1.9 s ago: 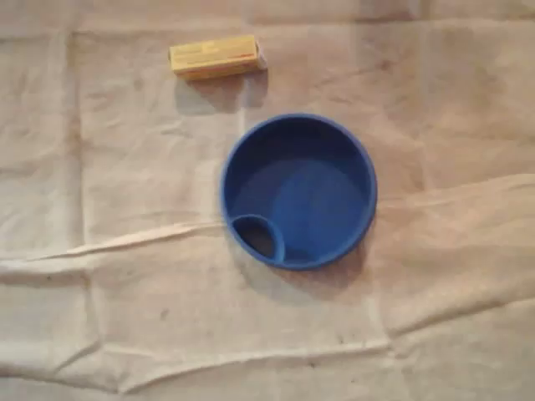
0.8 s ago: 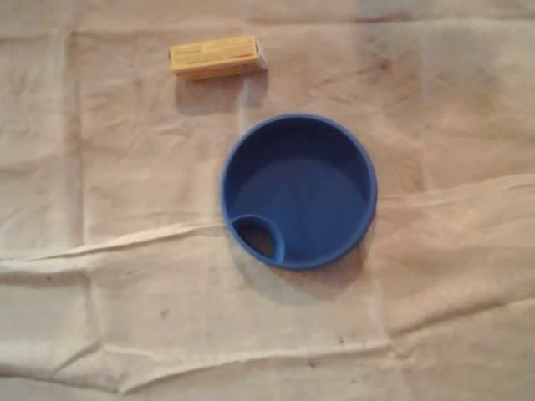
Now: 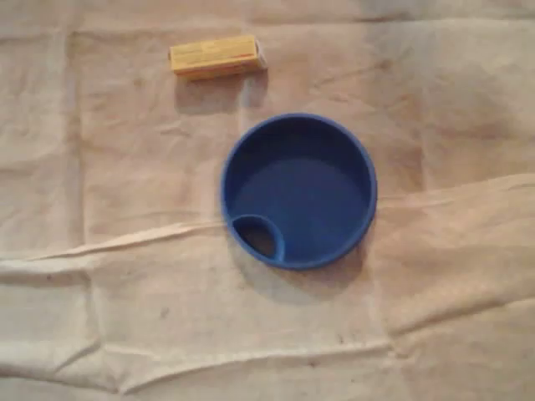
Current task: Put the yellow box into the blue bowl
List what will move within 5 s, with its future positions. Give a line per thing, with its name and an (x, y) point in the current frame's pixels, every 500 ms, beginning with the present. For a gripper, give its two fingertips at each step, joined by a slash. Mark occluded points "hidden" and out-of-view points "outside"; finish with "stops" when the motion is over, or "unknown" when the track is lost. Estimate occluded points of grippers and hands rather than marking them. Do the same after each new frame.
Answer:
black gripper: outside outside outside outside outside (244, 63)/(236, 13) (242, 72)/(233, 18) (245, 81)/(235, 24) (252, 87)/(239, 30) (252, 94)/(238, 35) (254, 97)/(242, 36)

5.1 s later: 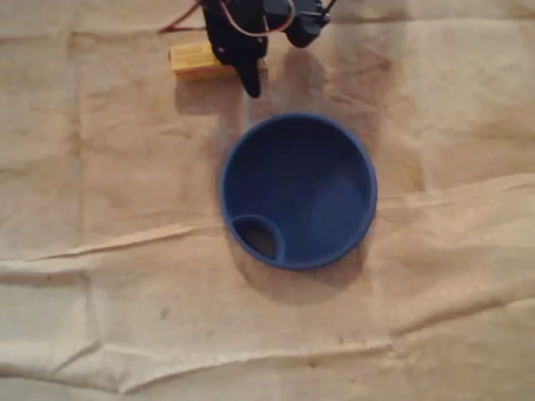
yellow box: (217, 58) (217, 58) (217, 57) (218, 55) (218, 48) (216, 38) (204, 34) (214, 11) (237, 43) (258, 87) (269, 125)
black gripper: (255, 97)/(242, 37) (255, 92)/(242, 37) (251, 74)/(242, 38) (251, 71)/(243, 37) (252, 63)/(244, 30) (249, 52)/(242, 20) (242, 49)/(236, 18) (257, 23)/(252, 3) (281, 55)/(275, 29) (301, 97)/(295, 66) (312, 135)/(304, 105)

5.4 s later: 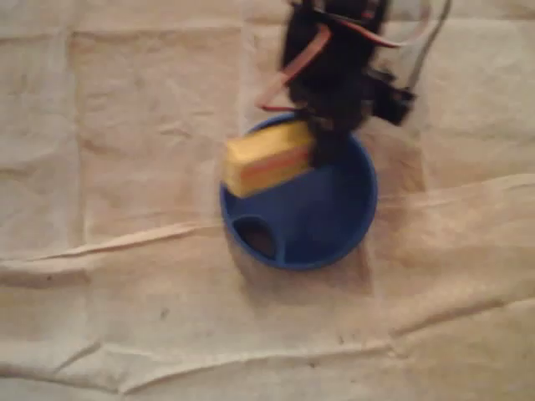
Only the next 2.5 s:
yellow box: (278, 156) (284, 164) (299, 193) (304, 198) stops
black gripper: (320, 165)/(311, 136) (328, 173)/(314, 140) (337, 185)/(311, 148) (309, 128)/(296, 120) (306, 47)/(298, 41) outside

